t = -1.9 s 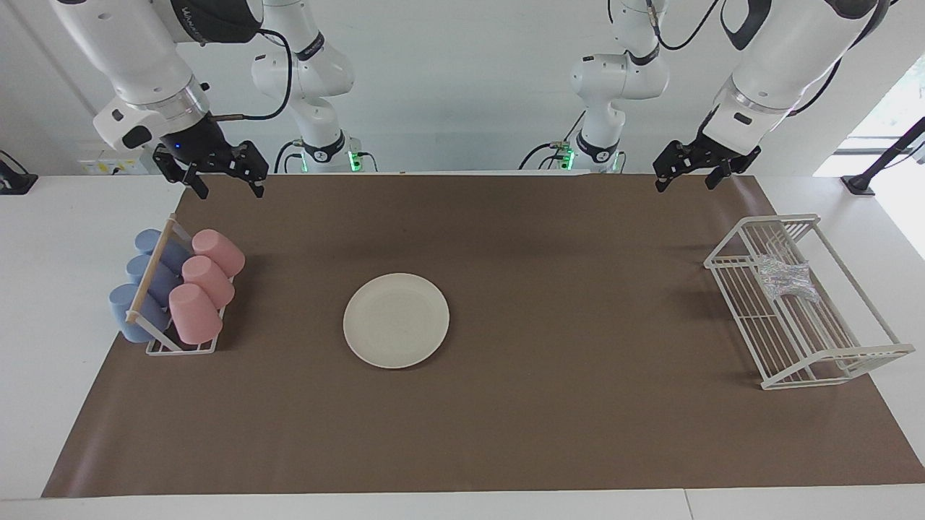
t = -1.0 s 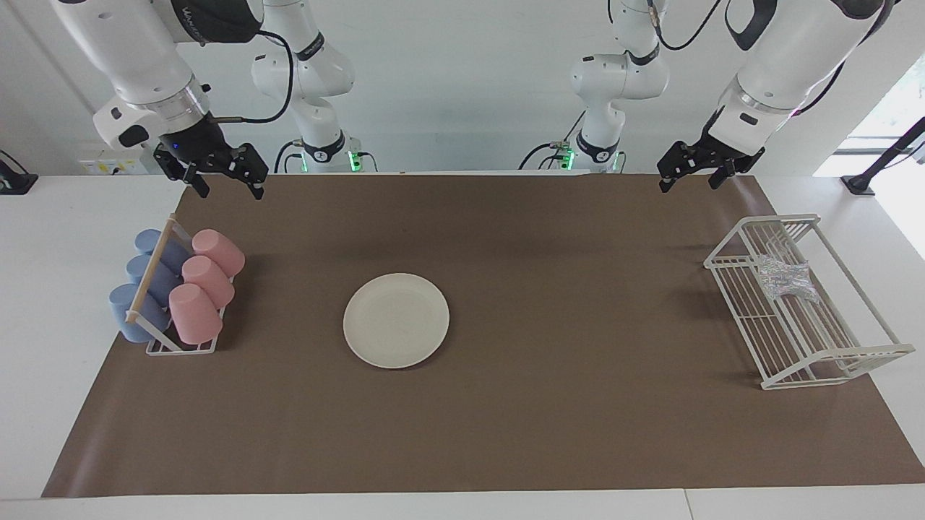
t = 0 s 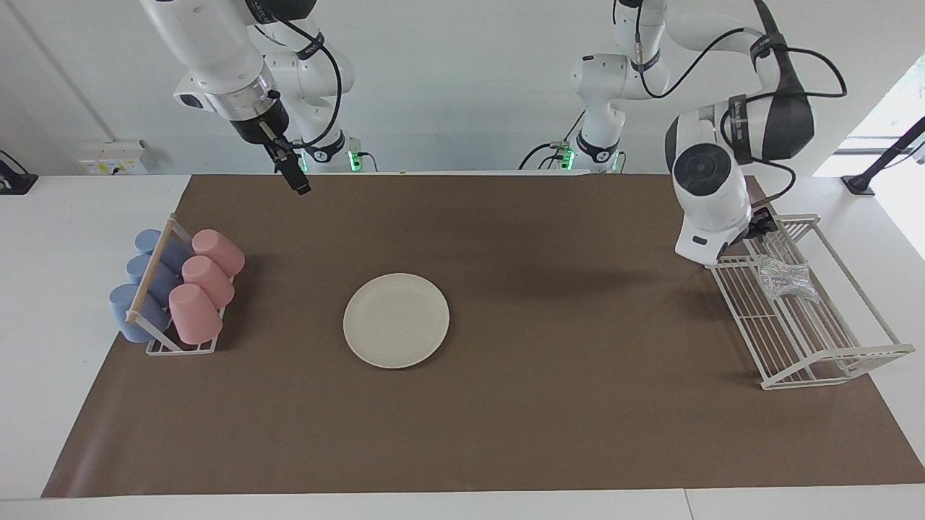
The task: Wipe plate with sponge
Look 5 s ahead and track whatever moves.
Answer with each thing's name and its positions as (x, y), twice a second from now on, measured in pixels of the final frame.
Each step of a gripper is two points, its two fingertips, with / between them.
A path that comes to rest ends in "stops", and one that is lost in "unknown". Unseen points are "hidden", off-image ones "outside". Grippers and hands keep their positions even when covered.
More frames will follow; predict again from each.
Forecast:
silver mesh sponge: (786, 279) (786, 279) (791, 279) (793, 281) (760, 261) (687, 230) (620, 218) (569, 209) (531, 199) (508, 192) (501, 188)
robot's left gripper: (711, 256)/(759, 239) (736, 276)/(782, 263) (751, 276)/(778, 268) (767, 275)/(770, 274) (758, 252)/(760, 251) (677, 217)/(679, 216) (630, 202)/(631, 202) (586, 194)/(586, 194) (546, 177)/(546, 178) (523, 175)/(523, 176) (522, 169)/(522, 171)
robot's right gripper: (286, 157)/(305, 191) (294, 155)/(307, 191) (335, 156)/(340, 193) (354, 154)/(357, 190) (372, 147)/(376, 183) (370, 139)/(374, 174) (369, 137)/(374, 173) (376, 132)/(382, 168) (412, 130)/(413, 164) (457, 129)/(456, 160) (476, 153)/(473, 183)

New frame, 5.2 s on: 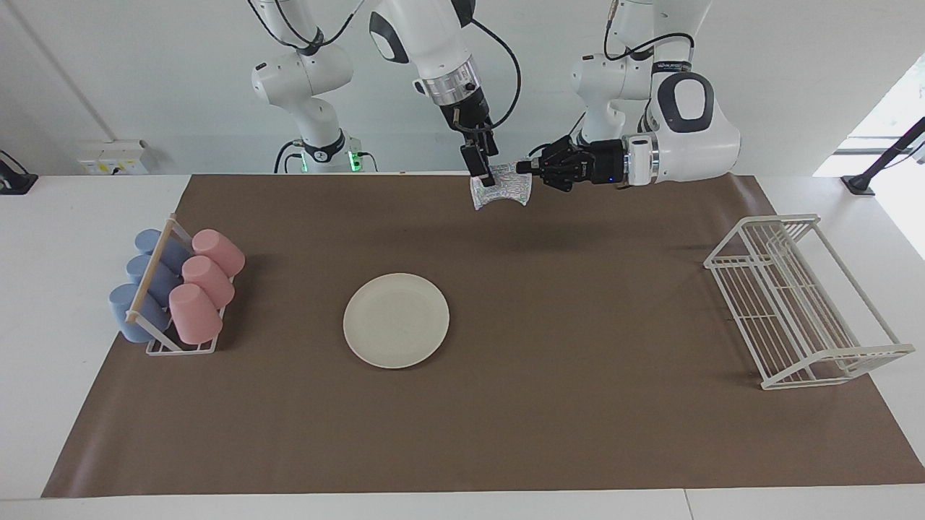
silver mesh sponge: (500, 186) (499, 182) (499, 181) (501, 179) (500, 180) (452, 213) (428, 265) (417, 296) (379, 314) (396, 314) (398, 317)
robot's left gripper: (520, 168)/(521, 169) (519, 164)/(519, 166) (518, 161)/(518, 163) (521, 160)/(521, 162) (523, 157)/(526, 168) (562, 165)/(573, 191) (577, 176)/(593, 198) stops
robot's right gripper: (493, 157)/(490, 185) (489, 161)/(484, 190) (498, 172)/(496, 185) (500, 176)/(499, 179) (498, 178)/(497, 181) (453, 206)/(454, 209) (422, 266)/(423, 268) (413, 298)/(415, 300) (370, 316)/(371, 319) (402, 311)/(403, 314) (392, 318)/(394, 321)

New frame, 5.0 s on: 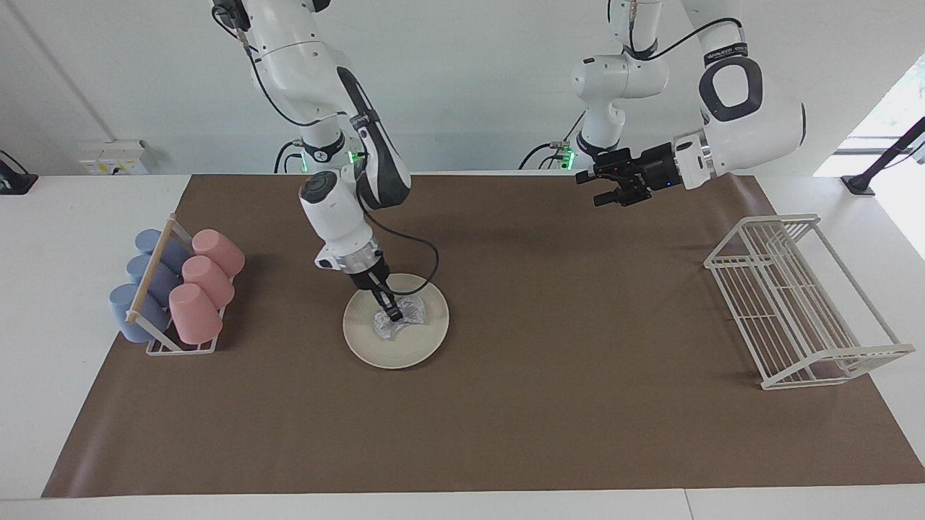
silver mesh sponge: (399, 316) (383, 321) (411, 305) (423, 259) (446, 197) (472, 163) (476, 160) stops
robot's left gripper: (579, 179)/(595, 200) (579, 180)/(595, 201) (580, 181)/(596, 201) (579, 181)/(594, 200) (560, 176)/(569, 190) (537, 179)/(540, 184) (513, 175)/(520, 180) (495, 158)/(504, 164) (504, 155)/(512, 160) (495, 157)/(496, 158) (498, 158)/(499, 158)
robot's right gripper: (395, 317)/(397, 319) (379, 323)/(380, 325) (409, 311)/(410, 314) (414, 258)/(415, 261) (437, 188)/(438, 191) (476, 156)/(477, 159) stops

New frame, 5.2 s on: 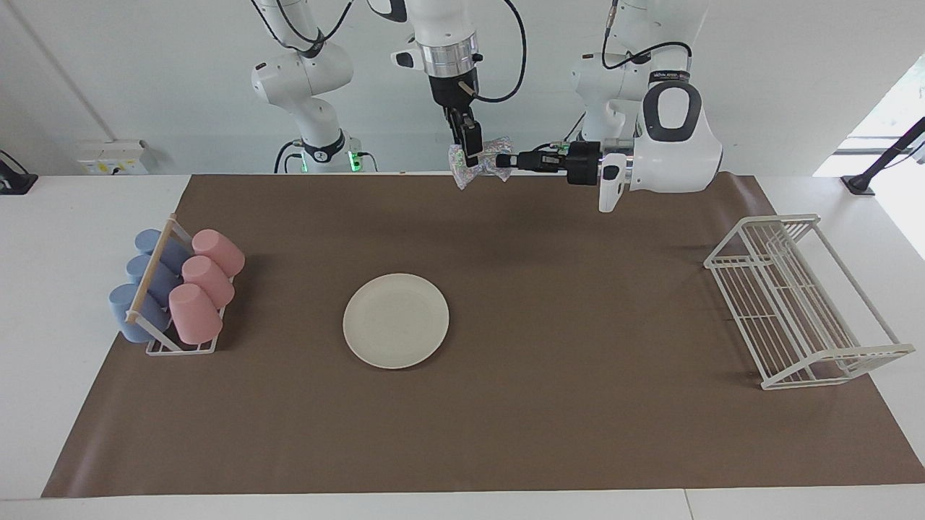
silver mesh sponge: (480, 162) (520, 186) (569, 222) (633, 234) (703, 231) (772, 234) (781, 253) (778, 262) stops
robot's left gripper: (501, 159)/(501, 160) (537, 184)/(537, 184) (587, 219)/(587, 219) (641, 228)/(643, 227) (702, 218)/(704, 217) (762, 221)/(765, 220) (775, 249)/(777, 248) (767, 260)/(769, 259) (756, 270)/(775, 257) (738, 276)/(778, 248) (730, 264)/(774, 239)
robot's right gripper: (461, 146)/(472, 165) (390, 155)/(425, 176) (304, 169)/(349, 180) (242, 186)/(291, 186) (199, 190)/(250, 186) (197, 187)/(249, 183) (204, 187)/(256, 182) (197, 189)/(250, 186) stops

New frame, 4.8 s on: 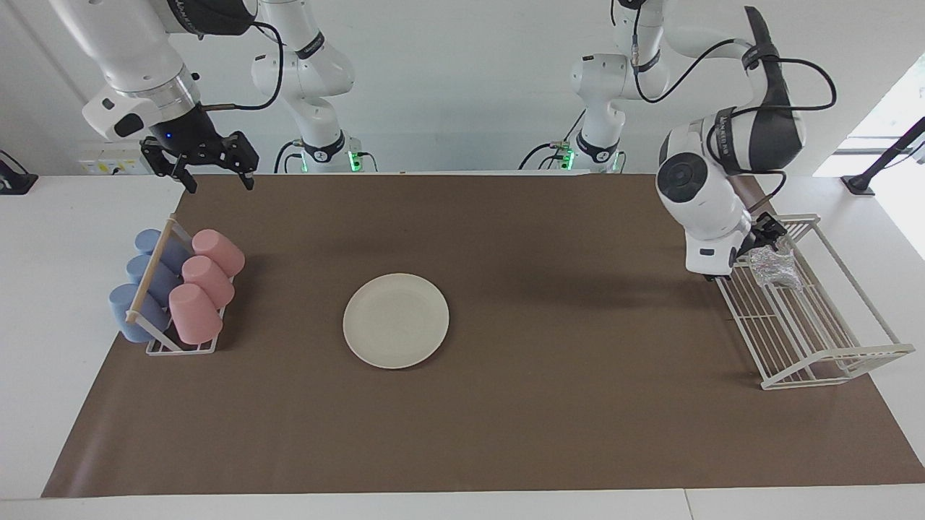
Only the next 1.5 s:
robot's left gripper: (730, 275)/(772, 247) (727, 230)/(767, 210) (690, 187)/(732, 178) (682, 187)/(727, 183)

